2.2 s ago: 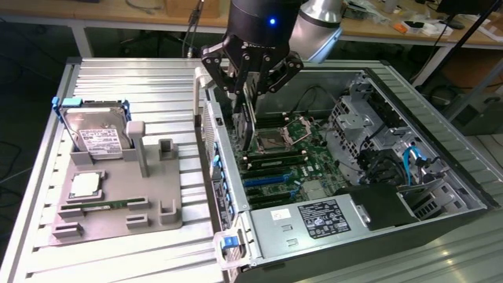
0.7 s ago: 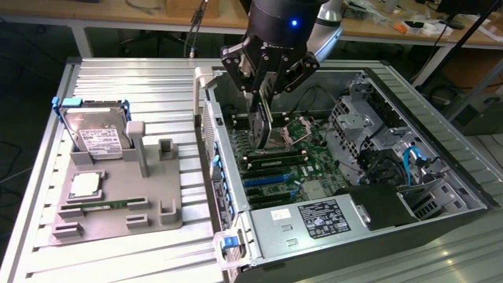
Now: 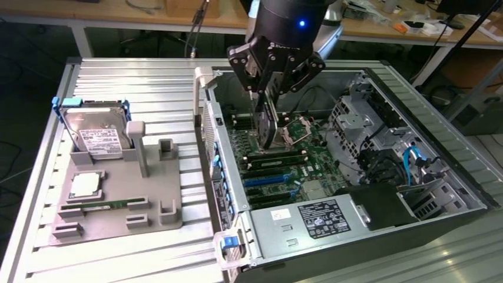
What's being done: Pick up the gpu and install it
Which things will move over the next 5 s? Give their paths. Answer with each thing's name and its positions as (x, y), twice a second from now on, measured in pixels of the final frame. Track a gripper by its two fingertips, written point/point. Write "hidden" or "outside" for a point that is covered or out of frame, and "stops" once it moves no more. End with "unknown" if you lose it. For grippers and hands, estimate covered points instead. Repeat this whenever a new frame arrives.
graphics card: (266, 116) (270, 115) (273, 115) (277, 115) (281, 114) (285, 114) (288, 113) (292, 113) (297, 113) (301, 112) (304, 112)
gripper: (269, 107)/(258, 107) (272, 107)/(262, 107) (276, 107)/(265, 107) (279, 107)/(268, 107) (282, 107)/(272, 106) (286, 106)/(276, 106) (290, 106)/(280, 106) (295, 106)/(285, 106) (300, 106)/(290, 106) (304, 105)/(295, 105) (307, 105)/(297, 105)

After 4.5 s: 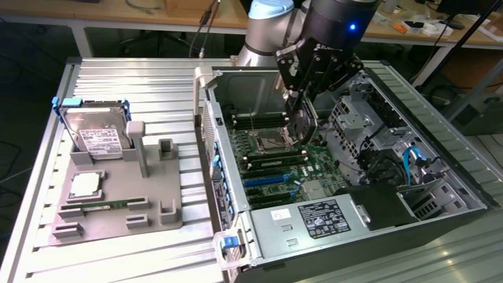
graphics card: (301, 112) (304, 112) (307, 112) (310, 112) stops
gripper: (304, 105)/(295, 105) (307, 105)/(297, 105) (310, 105)/(300, 105) (314, 105)/(304, 105) stops

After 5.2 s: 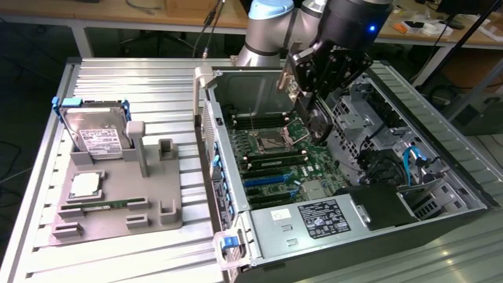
graphics card: (310, 109) (310, 108) (309, 108) (309, 107) (308, 107) (307, 106) (306, 106) (304, 105) (303, 104) stops

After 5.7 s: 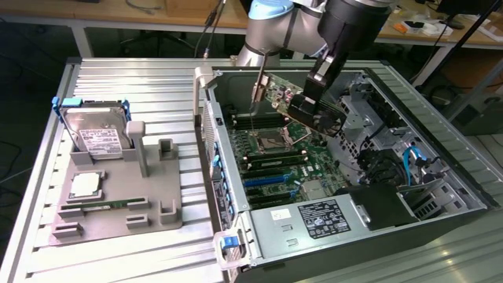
graphics card: (299, 103) (298, 103) (296, 104) (295, 105) (294, 106) (292, 109) (292, 111) (292, 112) (292, 114) (291, 116) (290, 118)

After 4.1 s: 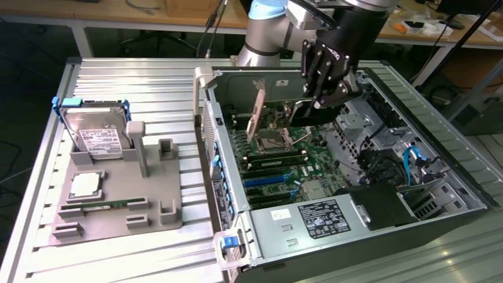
graphics card: (292, 114) (290, 116) (289, 118) (288, 121) (287, 123) (287, 125) (286, 127) (286, 128) (285, 129) (284, 132) (284, 135)
gripper: (306, 106)/(310, 113) (305, 107)/(310, 114) (305, 108)/(309, 115) (303, 113)/(306, 120) (301, 117)/(304, 124) (300, 119)/(303, 126) (300, 121)/(302, 128) (299, 122)/(302, 129) (298, 123)/(301, 130) (298, 125)/(300, 132) (296, 128)/(299, 135)

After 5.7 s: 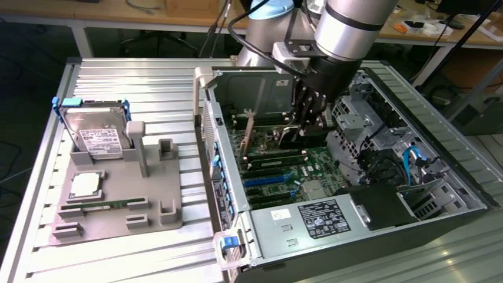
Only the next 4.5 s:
graphics card: (283, 138) (282, 141) (280, 145) (279, 149) (278, 154) (276, 157) (275, 159) (274, 161) (273, 162) (270, 164)
gripper: (295, 131)/(297, 138) (292, 134)/(295, 141) (292, 137)/(295, 144) (293, 143)/(296, 151) (289, 149)/(292, 156) (287, 151)/(289, 159) (284, 155)/(287, 162) (282, 157)/(285, 164) stops

